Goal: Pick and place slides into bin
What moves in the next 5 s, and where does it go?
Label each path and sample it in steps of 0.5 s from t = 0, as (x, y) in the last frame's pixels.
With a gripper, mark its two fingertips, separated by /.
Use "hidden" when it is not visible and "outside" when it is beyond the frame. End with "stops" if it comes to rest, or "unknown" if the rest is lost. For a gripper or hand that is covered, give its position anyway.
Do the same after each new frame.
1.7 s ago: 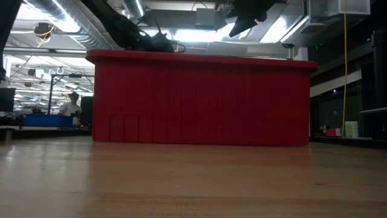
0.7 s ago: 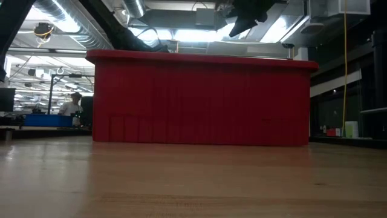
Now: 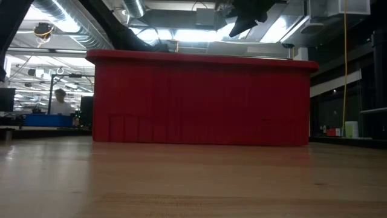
robot's left gripper: (155, 108)/(157, 111) (159, 76)/(161, 78) (157, 19)/(158, 19) outside outside outside outside (96, 11)/(96, 11) (94, 13)/(94, 13) (94, 12)/(94, 12) (98, 13)/(98, 13)
robot's right gripper: (228, 32)/(228, 32) (228, 32)/(228, 32) (218, 21)/(219, 21) (211, 7)/(212, 7) outside outside outside outside outside stops

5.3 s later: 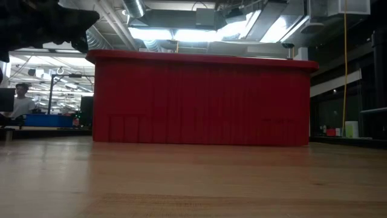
robot's left gripper: (97, 15)/(97, 15) (103, 28)/(103, 28) (106, 35)/(106, 35) stops
robot's right gripper: outside outside outside outside outside outside (288, 6)/(287, 10) outside (321, 17)/(317, 21) stops

